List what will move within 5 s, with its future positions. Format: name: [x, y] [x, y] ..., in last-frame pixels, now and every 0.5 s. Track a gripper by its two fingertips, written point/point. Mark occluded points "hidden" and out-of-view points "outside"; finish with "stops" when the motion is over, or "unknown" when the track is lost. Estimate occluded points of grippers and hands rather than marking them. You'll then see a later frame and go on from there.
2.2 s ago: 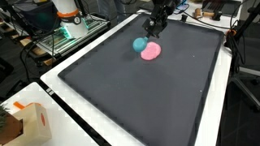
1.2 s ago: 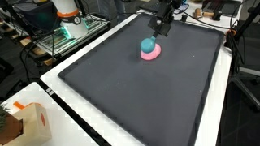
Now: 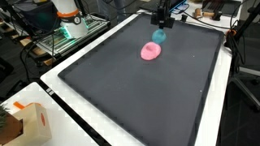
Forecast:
teal spoon with black handle: [159, 34] [157, 31] [155, 30] [155, 30] [155, 31] [155, 32] [155, 32] [156, 31] [156, 30] [155, 25] [154, 20]
gripper: [162, 27]/[164, 22] [159, 27]/[161, 20] [156, 27]/[158, 20] [156, 28]/[157, 19] [155, 30]/[156, 21] [155, 32]/[156, 23] [155, 33]/[156, 25] [155, 33]/[156, 24] [157, 30]/[157, 21] [158, 23]/[158, 14] [157, 13]/[158, 6]

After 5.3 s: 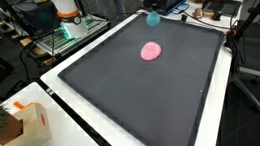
teal spoon with black handle: [154, 17] [152, 14] [151, 11] [152, 9] [153, 10] [154, 10] [156, 10] [150, 18] [149, 26] [151, 34] hidden
gripper: [155, 9]/[157, 3] [153, 5]/[156, 0] outside outside outside outside [158, 3]/outside [150, 16]/[150, 6] [146, 28]/[146, 18] [148, 36]/[148, 26] [149, 42]/[150, 32]

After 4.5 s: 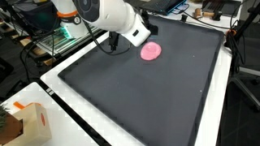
teal spoon with black handle: [151, 35] hidden hidden hidden hidden hidden hidden hidden hidden [157, 28] [157, 24]
gripper: [148, 36]/[149, 26] [149, 42]/[150, 32] [150, 46]/[151, 36] [151, 47]/[153, 38] [150, 48]/[153, 39] [149, 49]/[152, 40] [149, 51]/[152, 42] [149, 50]/[152, 41] [151, 46]/[153, 37] [154, 33]/[156, 24] [158, 22]/[160, 13]

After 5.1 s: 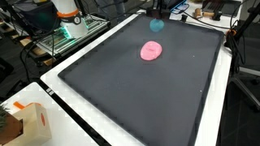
teal spoon with black handle: [157, 23] [155, 20] [153, 19] [153, 18] [152, 18] [151, 19] [148, 19] [145, 19] [143, 20] [143, 25] [143, 28]
gripper: [158, 19]/[160, 11] [157, 12]/[160, 6] [155, 10]/[158, 5] [155, 7]/[159, 3] [156, 7]/[159, 2] [155, 7]/[158, 3] [152, 4]/[157, 5] [149, 3]/[153, 8] [151, 6]/[156, 12] [152, 12]/[157, 19] [151, 16]/[156, 23]

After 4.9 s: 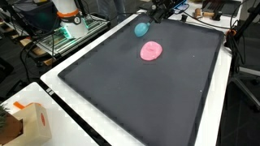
teal spoon with black handle: [143, 28] [142, 30] [143, 30] [144, 28] [145, 22] [151, 18] [155, 17] [155, 17] [155, 17] [155, 18] [162, 23]
gripper: [152, 15]/[156, 22] [150, 18]/[155, 25] [151, 18]/[156, 25] [152, 16]/[157, 23] [154, 7]/[160, 14] [158, 2]/[165, 7] [161, 1]/[169, 5] [161, 4]/[168, 5] [159, 4]/[166, 5] [159, 4]/[166, 5] [164, 13]/[173, 11]

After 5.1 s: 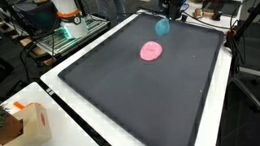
teal spoon with black handle: [164, 25] [168, 26] [165, 30] [160, 34] hidden hidden hidden hidden hidden [155, 35] [156, 32]
gripper: [166, 14]/[174, 12] [167, 22]/[176, 15] [163, 29]/[171, 20] [157, 34]/[163, 25] [154, 39]/[160, 30] [153, 40]/[158, 31] [152, 41]/[157, 32] [153, 42]/[158, 33] [153, 41]/[158, 32] [154, 35]/[160, 26] [157, 25]/[164, 18]

